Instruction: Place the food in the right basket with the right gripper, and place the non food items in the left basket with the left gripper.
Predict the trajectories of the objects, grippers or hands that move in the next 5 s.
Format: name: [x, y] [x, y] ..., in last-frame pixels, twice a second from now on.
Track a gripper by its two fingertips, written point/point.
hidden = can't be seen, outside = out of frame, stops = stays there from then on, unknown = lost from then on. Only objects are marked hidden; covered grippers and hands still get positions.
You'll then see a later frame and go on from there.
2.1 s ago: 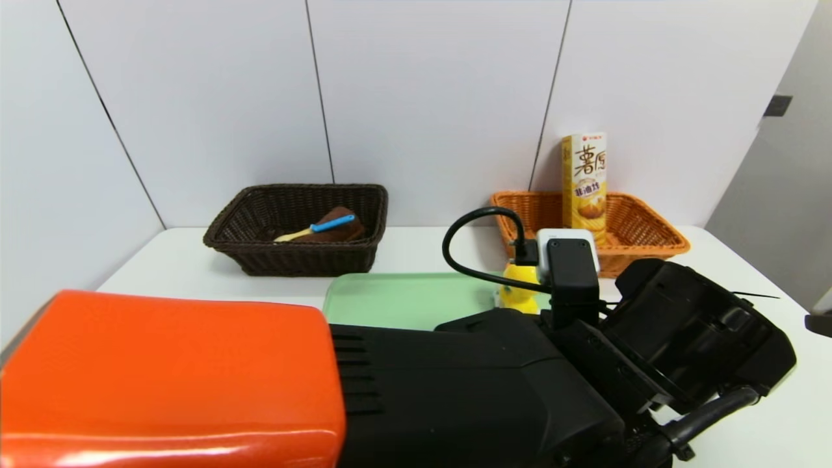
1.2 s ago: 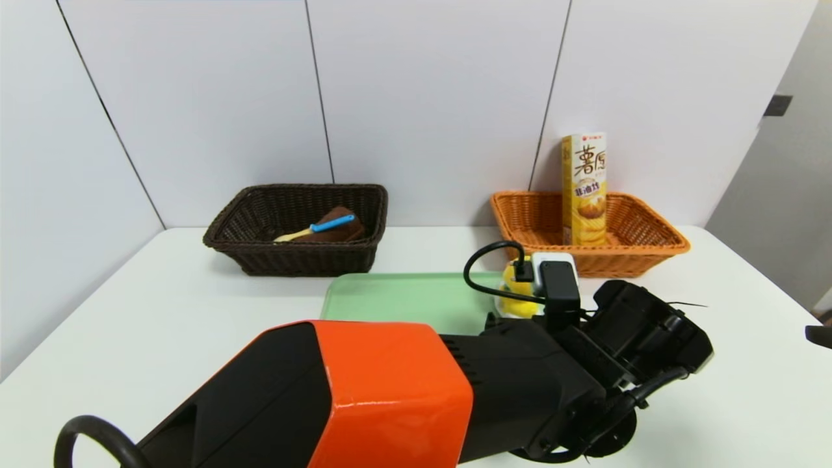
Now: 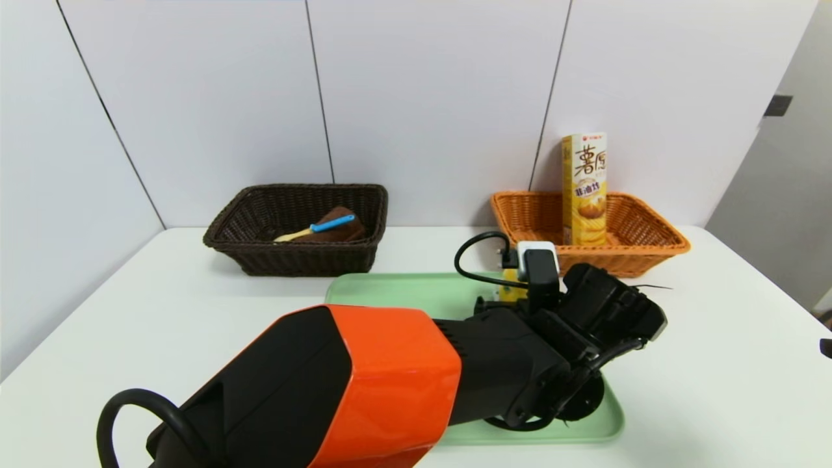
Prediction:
yellow duck toy: [520, 292] [520, 292] [520, 292] [517, 291] [513, 288] [508, 283] [497, 264] [489, 251] hidden hidden [312, 172]
robot's left gripper: [485, 299]/[549, 302] [488, 299]/[550, 304] [481, 292]/[543, 297] [477, 286]/[537, 290] [493, 287]/[520, 289] [493, 283]/[518, 285] [480, 271]/[506, 273] [457, 247]/[485, 249] [391, 181]/[421, 184] [350, 174]/[376, 176] [310, 183]/[331, 187]
robot's right gripper: outside outside outside outside outside outside outside outside/[711, 250] outside stops

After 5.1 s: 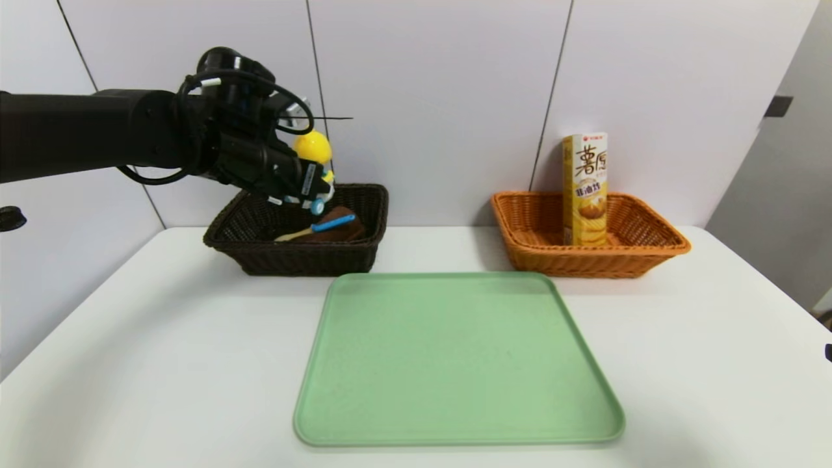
yellow duck toy: [312, 172] [297, 180] [286, 214] stops
robot's left gripper: [305, 183]/[325, 188] [288, 187]/[307, 192] [277, 198]/[308, 207] [254, 172]/[299, 179] [193, 149]/[256, 146] [146, 226]/[226, 219] [75, 305]/[167, 311] outside/[66, 365] outside outside outside

